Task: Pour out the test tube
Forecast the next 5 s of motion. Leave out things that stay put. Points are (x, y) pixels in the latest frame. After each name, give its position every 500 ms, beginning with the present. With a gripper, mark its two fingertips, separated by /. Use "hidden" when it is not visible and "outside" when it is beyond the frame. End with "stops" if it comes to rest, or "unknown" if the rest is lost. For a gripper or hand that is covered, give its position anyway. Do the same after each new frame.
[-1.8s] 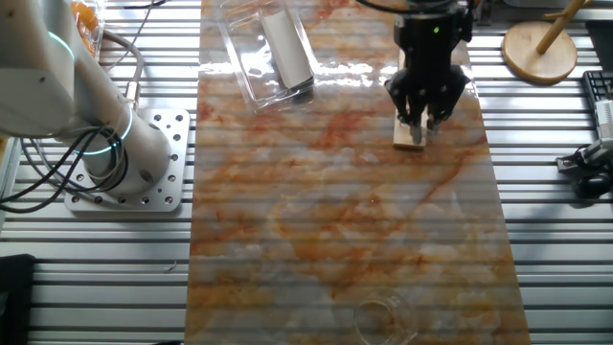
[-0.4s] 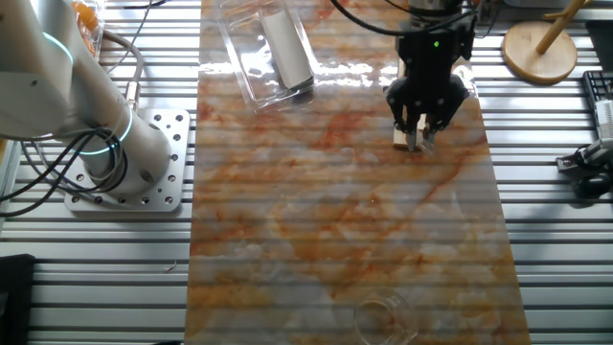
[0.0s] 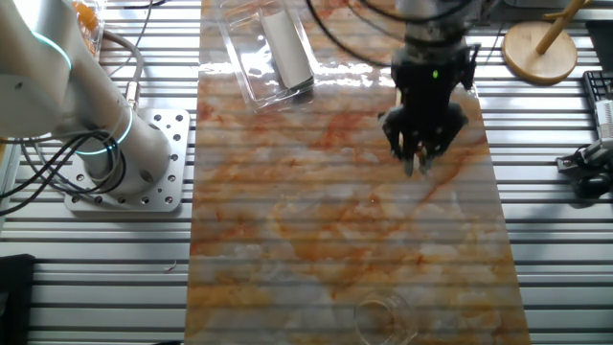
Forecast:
clear glass test tube: (420, 169) (419, 187) (411, 204) (405, 218) (402, 222) (403, 222) (401, 233) (396, 250) (396, 258) (398, 264) (399, 270)
gripper: (412, 172)/(421, 171) (409, 193)/(417, 192) (403, 208)/(412, 207) (394, 220)/(402, 219) (393, 221)/(401, 220) (392, 220)/(400, 219) (390, 228)/(399, 228) (387, 253)/(395, 252) (385, 265)/(394, 264) (391, 262)/(400, 261) (394, 267)/(403, 266)

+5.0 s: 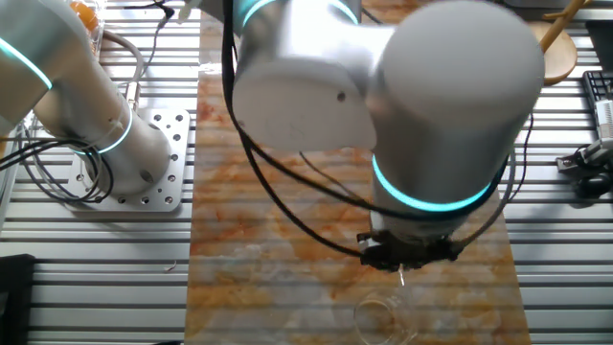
clear glass test tube: (399, 270) (401, 279) (404, 278) (406, 272) (406, 271) (407, 278) (409, 285) (409, 288) (409, 289) hidden hidden
gripper: (393, 269)/(402, 268) (394, 270)/(403, 269) (398, 266)/(407, 265) (398, 266)/(406, 265) (398, 266)/(407, 266) (401, 267)/(409, 266) (401, 271)/(410, 271) stops

